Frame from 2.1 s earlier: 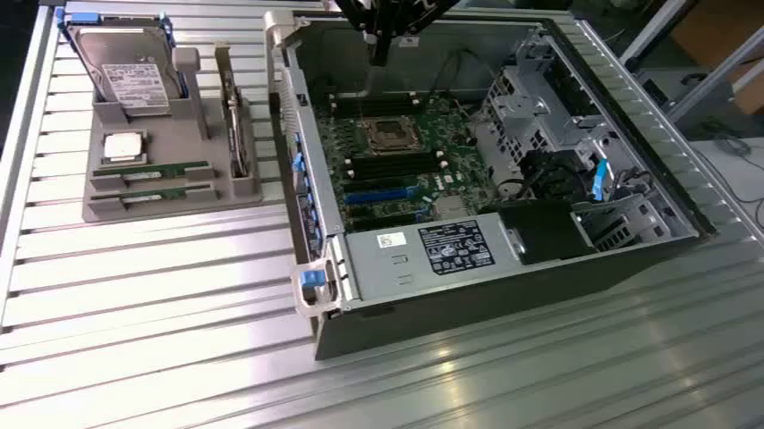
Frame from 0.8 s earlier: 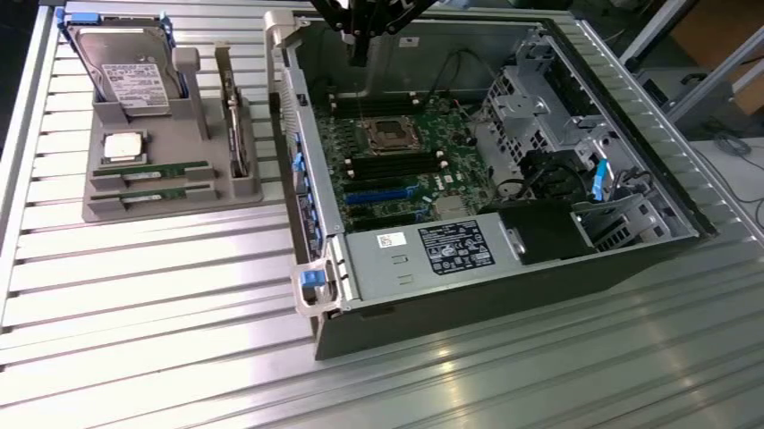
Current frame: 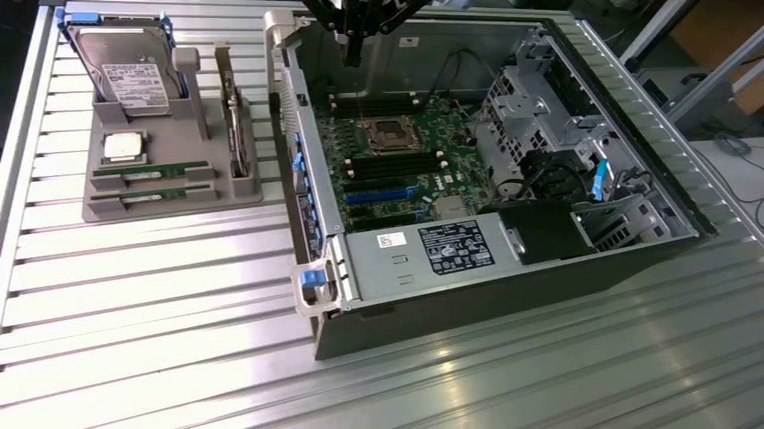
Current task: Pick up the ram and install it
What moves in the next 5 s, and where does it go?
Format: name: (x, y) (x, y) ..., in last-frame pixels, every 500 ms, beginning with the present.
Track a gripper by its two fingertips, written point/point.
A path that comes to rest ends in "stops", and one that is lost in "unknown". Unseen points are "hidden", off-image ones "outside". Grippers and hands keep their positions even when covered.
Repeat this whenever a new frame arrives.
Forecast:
black robot gripper: (346, 66)/(356, 67) (344, 66)/(354, 67) (341, 66)/(350, 67) (336, 66)/(346, 67) (331, 66)/(340, 67) (325, 66)/(335, 67) (320, 67)/(330, 67) (315, 67)/(324, 67) (308, 67)/(318, 67) (301, 67)/(310, 67) (294, 67)/(303, 67)

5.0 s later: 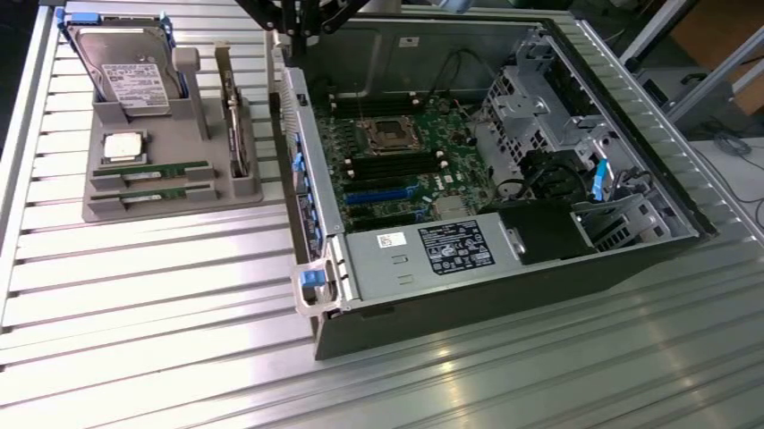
black robot gripper: (294, 67)/(303, 67) (290, 67)/(300, 67) (286, 67)/(296, 67) (282, 67)/(291, 67) (277, 67)/(287, 67) (272, 68)/(283, 68) (269, 68)/(279, 68) (265, 68)/(276, 68) (261, 68)/(271, 68) (256, 68)/(267, 68) (251, 68)/(262, 68)

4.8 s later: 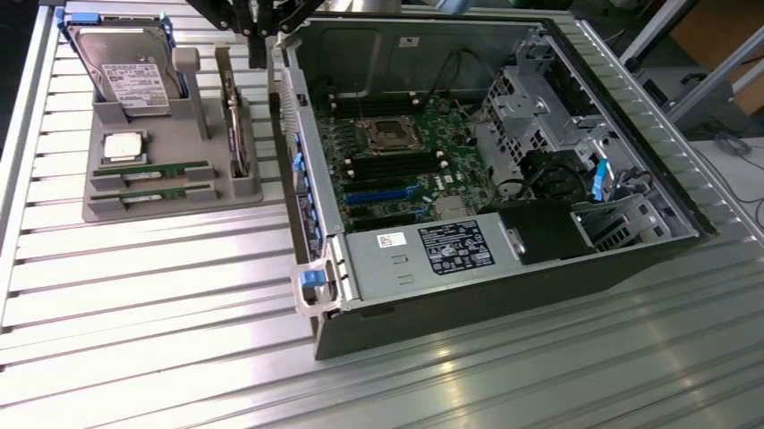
black robot gripper: (253, 68)/(264, 68) (249, 68)/(260, 68) (245, 69)/(256, 68) (241, 69)/(252, 68) (237, 69)/(248, 68) (233, 69)/(244, 69) (229, 69)/(240, 69) (225, 69)/(236, 69) (221, 69)/(232, 69) (217, 69)/(227, 69) (212, 69)/(223, 69)

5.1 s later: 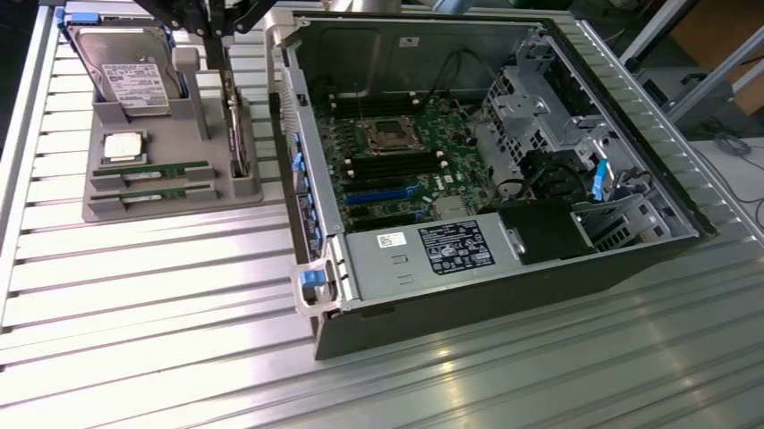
black robot gripper: (211, 69)/(222, 69) (208, 69)/(219, 69) (206, 69)/(217, 69) (204, 70)/(214, 69) (201, 70)/(212, 69) (197, 70)/(207, 69) (190, 70)/(201, 70) (184, 70)/(195, 70) (179, 70)/(189, 70) (174, 70)/(185, 70) (171, 70)/(181, 70)

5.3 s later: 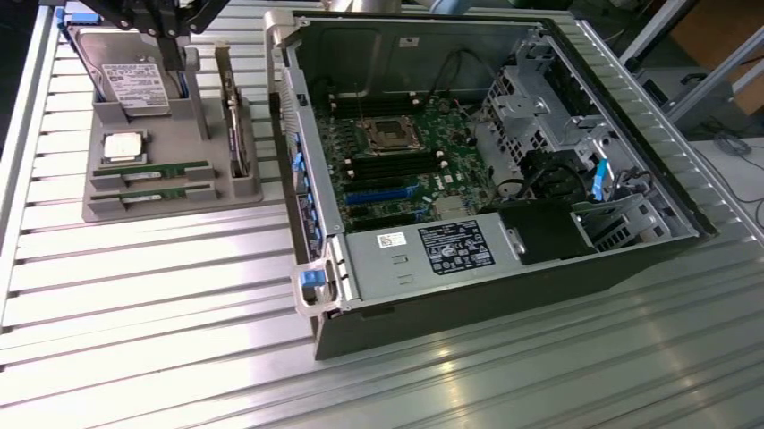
black robot gripper: (168, 70)/(179, 70) (163, 71)/(174, 70) (158, 71)/(169, 70) (153, 71)/(164, 70) (148, 72)/(159, 70) (145, 72)/(155, 71) (141, 72)/(152, 71) (137, 72)/(148, 71) stops

